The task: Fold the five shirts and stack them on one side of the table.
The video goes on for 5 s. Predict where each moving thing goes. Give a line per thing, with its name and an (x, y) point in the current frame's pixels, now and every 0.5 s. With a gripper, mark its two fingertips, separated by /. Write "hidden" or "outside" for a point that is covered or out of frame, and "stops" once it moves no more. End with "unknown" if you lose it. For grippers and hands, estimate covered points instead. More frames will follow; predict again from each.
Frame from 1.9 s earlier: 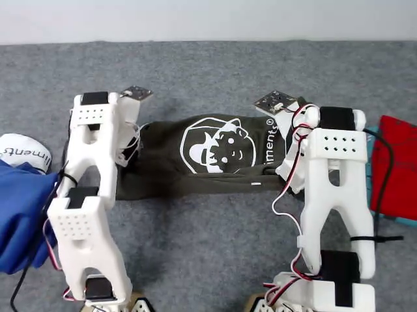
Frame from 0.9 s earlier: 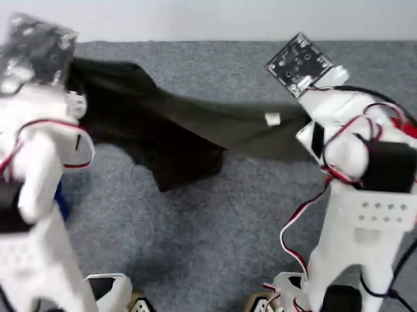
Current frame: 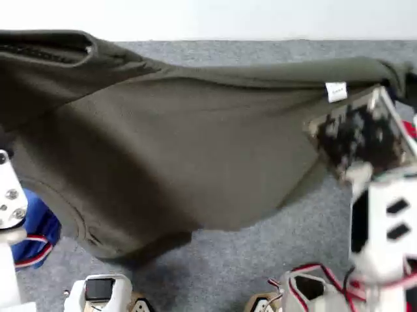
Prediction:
dark olive printed T-shirt: (166, 136) (175, 178) (184, 177) (193, 170) (199, 160) (200, 149) (199, 147) (201, 166) (202, 185) (202, 192) (202, 195)
left gripper: (3, 133)/(0, 136) outside outside outside (113, 40)/(108, 37) (117, 29)/(113, 26) (117, 20)/(112, 18) (118, 61)/(114, 59) (119, 130)/(115, 127) (120, 184)/(115, 180) (118, 225)/(113, 221)
right gripper: (399, 84)/(407, 81) (394, 136)/(404, 133) (365, 127)/(374, 124) (333, 109)/(339, 105) (311, 94)/(316, 90) (305, 87)/(310, 84) (301, 92)/(306, 89) (299, 114)/(304, 110) (299, 150)/(303, 147) (300, 179)/(305, 176) (302, 199)/(307, 195)

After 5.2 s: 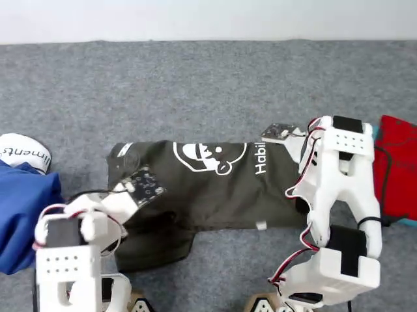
left gripper: (112, 234)/(108, 229) (106, 229)/(89, 216) (110, 194)/(87, 184) (123, 166)/(106, 162) (122, 162)/(110, 159) (113, 162)/(100, 159) outside outside outside outside outside
right gripper: (302, 204)/(309, 198) (303, 186)/(316, 175) (296, 164)/(315, 156) (286, 160)/(302, 156) (287, 160)/(301, 156) (296, 153)/(309, 150) (244, 183)/(254, 174) (192, 212)/(199, 199) (149, 251)/(154, 235) (142, 265)/(147, 249) (140, 268)/(142, 259)

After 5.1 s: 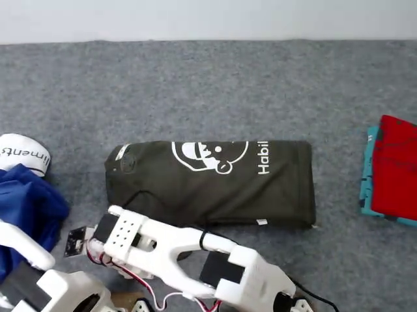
dark olive printed T-shirt: (201, 194) (202, 192) (203, 191) (204, 190) (207, 187) (210, 183) stops
right gripper: (139, 268)/(141, 261) (139, 255)/(141, 250) (139, 243)/(141, 238) (139, 231)/(141, 226) (150, 208)/(154, 204) (162, 185)/(166, 181) (159, 174)/(167, 167) (157, 170)/(166, 158) (156, 165)/(165, 153) (146, 175)/(155, 162) (131, 202)/(137, 189)

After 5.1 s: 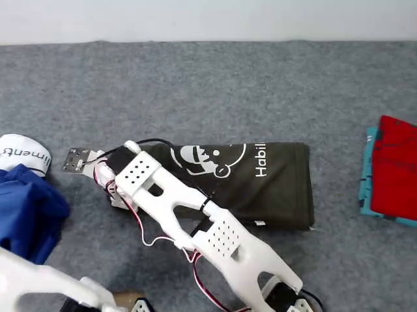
right gripper: (128, 208)/(133, 194) (132, 185)/(139, 172) (142, 187)/(150, 175) (152, 189)/(160, 178) (166, 196)/(174, 185) (182, 203)/(190, 193) (184, 191)/(194, 182) (187, 200)/(196, 190) (189, 208)/(198, 198) (213, 206)/(224, 197) (250, 196)/(266, 191)

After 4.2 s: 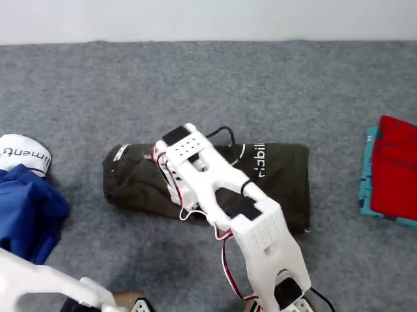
dark olive printed T-shirt: (208, 184) (208, 184) (208, 184) (208, 184) (208, 184) (218, 184) (251, 182) (236, 180) (221, 179) (207, 177) (201, 175)
left gripper: outside outside outside outside outside outside outside outside outside (20, 228)/(13, 228) (27, 233)/(21, 233)
right gripper: (190, 211)/(199, 201) (228, 202)/(241, 195) (265, 193)/(282, 188) (285, 187)/(305, 184) (281, 191)/(299, 191) (302, 187)/(308, 187) (336, 177)/(341, 178) (284, 177)/(289, 176) (232, 177)/(237, 175) (186, 174)/(191, 171) (169, 168)/(174, 165)

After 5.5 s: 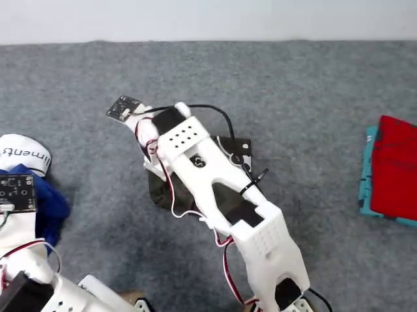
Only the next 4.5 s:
left gripper: (27, 233)/(21, 233) (27, 233)/(21, 233) (27, 233)/(21, 233) (27, 233)/(21, 233) (22, 236)/(16, 236) (20, 237)/(13, 238) stops
right gripper: (160, 174)/(166, 166) (209, 163)/(215, 159) (190, 195)/(195, 191) (172, 178)/(177, 173) (154, 199)/(158, 195) (178, 193)/(183, 189) (210, 186)/(216, 182) (226, 206)/(232, 203) (219, 191)/(225, 188) (216, 179)/(221, 176)

